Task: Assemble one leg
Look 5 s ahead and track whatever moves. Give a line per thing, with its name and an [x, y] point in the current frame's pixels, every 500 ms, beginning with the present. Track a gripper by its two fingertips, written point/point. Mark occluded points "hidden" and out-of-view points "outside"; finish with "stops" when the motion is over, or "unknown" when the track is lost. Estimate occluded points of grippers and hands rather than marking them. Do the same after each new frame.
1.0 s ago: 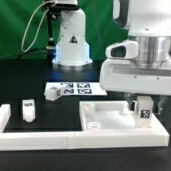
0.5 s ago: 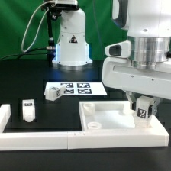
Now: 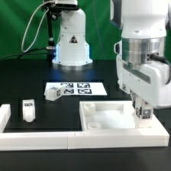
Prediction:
gripper: [138, 109]/[144, 114] [143, 108]/[142, 113] [143, 107]/[141, 116] [150, 88]/[155, 96] [140, 109]/[156, 119] [139, 104]/[166, 111] [136, 106]/[166, 106] [131, 107]/[159, 104] [134, 108]/[155, 102] [133, 108]/[154, 103] [138, 106]/[149, 105]

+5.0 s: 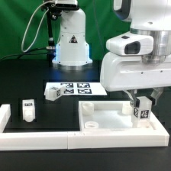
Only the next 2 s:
gripper: [138, 106]/[149, 105] [139, 105]/[152, 106] [138, 104]/[148, 107] [139, 103]/[144, 108] [143, 102]/[142, 107]

